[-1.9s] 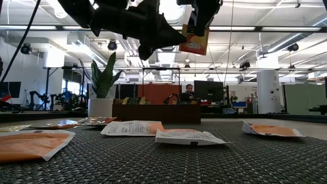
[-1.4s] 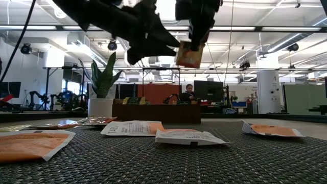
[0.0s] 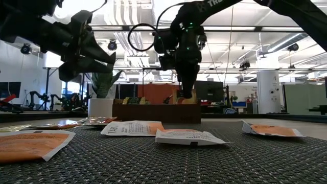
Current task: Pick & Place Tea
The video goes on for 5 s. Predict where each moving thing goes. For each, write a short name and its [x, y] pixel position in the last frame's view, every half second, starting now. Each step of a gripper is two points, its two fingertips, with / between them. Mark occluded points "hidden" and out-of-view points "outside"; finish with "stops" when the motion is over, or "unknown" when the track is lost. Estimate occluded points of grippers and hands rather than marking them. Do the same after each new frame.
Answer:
robot's left gripper: [110, 70]/[114, 63] [109, 72]/[112, 65] [109, 72]/[112, 65] [108, 74]/[111, 66] [75, 83]/[75, 71] [65, 81]/[61, 68] [93, 81]/[89, 71] [133, 72]/[124, 72] [185, 62]/[182, 62] [206, 74]/[204, 74] [207, 78]/[205, 78]
robot's right gripper: [186, 97]/[186, 97] [185, 96]/[185, 96] [184, 91]/[185, 92] [186, 60]/[187, 62] [206, 72]/[206, 76] [237, 83]/[238, 89] [299, 44]/[291, 50] outside outside [301, 116]/[302, 114] [288, 134]/[292, 135]

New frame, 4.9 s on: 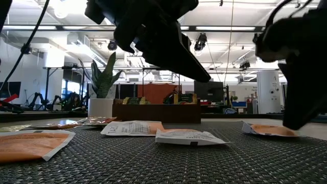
white and orange Tazo tea packet: [272, 130] [266, 127] [237, 131] [237, 131] [237, 130] [238, 130] [239, 130] [243, 130] [248, 130] [249, 129] [240, 120]
robot's left gripper: [207, 78]/[205, 78] [205, 80]/[203, 80] [205, 82]/[204, 81] [206, 81]/[203, 81] [204, 90]/[201, 92] [210, 103]/[204, 108] [213, 117]/[206, 124] [223, 122]/[217, 130] [233, 122]/[228, 130] [237, 116]/[234, 122] [236, 124]/[235, 124]
robot's right gripper: [288, 128]/[291, 129] [282, 137]/[284, 137] [255, 117]/[256, 118] [256, 72]/[256, 74] [261, 73]/[262, 75] [278, 63]/[278, 67] [269, 98]/[272, 103] [267, 106]/[269, 110] [270, 110]/[272, 114] [270, 110]/[272, 114] [268, 107]/[271, 111]

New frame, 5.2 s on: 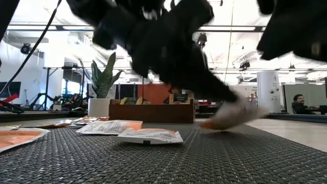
white and orange Tazo tea packet: [235, 114] [204, 43] [186, 4] [184, 3] [181, 2] [178, 4] [175, 10] [171, 15] [166, 32] [159, 55] [153, 77]
robot's left gripper: [235, 97]/[235, 97] [202, 6]/[202, 6] outside outside outside outside outside outside [164, 19]/[164, 19] [129, 16]/[129, 16] [106, 32]/[106, 32]
robot's right gripper: [258, 53]/[260, 59] [261, 25]/[263, 30] outside outside outside outside outside/[181, 4] [179, 5]/[179, 6] [178, 15]/[178, 15] [166, 40]/[166, 40] [154, 71]/[154, 71]

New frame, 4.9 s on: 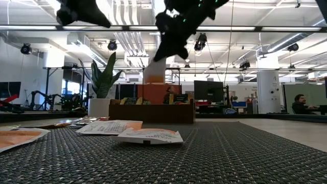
white and orange Tazo tea packet: [155, 71] [150, 94] [154, 98] [156, 100] [155, 100] [156, 102] stops
robot's left gripper: [110, 25]/[110, 25] [105, 37]/[105, 37] [107, 45]/[107, 45] [110, 54]/[110, 54] [111, 56]/[111, 56] [111, 56]/[111, 56] [106, 63]/[106, 63] [99, 69]/[99, 69] [97, 65]/[97, 65] [104, 53]/[104, 53] [112, 41]/[112, 41]
robot's right gripper: [154, 61]/[154, 61] [150, 84]/[150, 84] [153, 89]/[153, 89] [155, 91]/[155, 91] [155, 92]/[155, 92] [155, 92]/[156, 93] [153, 81]/[155, 83] [163, 71]/[165, 73] [201, 77]/[201, 79] outside outside

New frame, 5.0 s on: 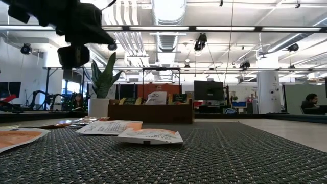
white and orange Tazo tea packet: hidden hidden hidden hidden hidden [270, 128] [264, 128] [257, 128] [250, 128] [243, 126] [234, 118]
robot's left gripper: [112, 41]/[112, 41] [125, 18]/[125, 18] [130, 23]/[130, 23] [132, 25]/[132, 25] [148, 36]/[148, 36] [205, 33]/[205, 33] [233, 93]/[236, 90] [223, 117]/[237, 104] [208, 128]/[222, 118] [221, 130]/[235, 118] [229, 118]/[239, 109]
robot's right gripper: outside outside outside [288, 134]/[289, 135] [255, 84]/[256, 86] [295, 108]/[297, 109] [294, 123]/[295, 124] [287, 133]/[289, 134] [278, 137]/[280, 138] [259, 130]/[261, 131] [257, 129]/[259, 130]

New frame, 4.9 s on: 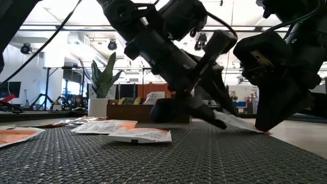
white and orange Tazo tea packet: [240, 123] [209, 97] [177, 59] [140, 44] [134, 34] [148, 15] [154, 15] [161, 15] [168, 15] [177, 8] [183, 5]
robot's left gripper: [225, 124]/[237, 113] [216, 107]/[216, 107] [154, 46]/[154, 46] [136, 48]/[136, 48] [121, 43]/[121, 43] [139, 17]/[139, 17] [153, 9]/[153, 9] [157, 17]/[157, 17] [158, 15]/[158, 14] [158, 6]/[158, 4] outside
robot's right gripper: [258, 130]/[259, 131] [240, 100]/[242, 101] [218, 41]/[218, 43] [187, 20]/[188, 21] [209, 40]/[209, 41] outside/[185, 1] outside/[181, 0] outside/[175, 1] [172, 5]/[173, 6] [177, 13]/[177, 13] outside

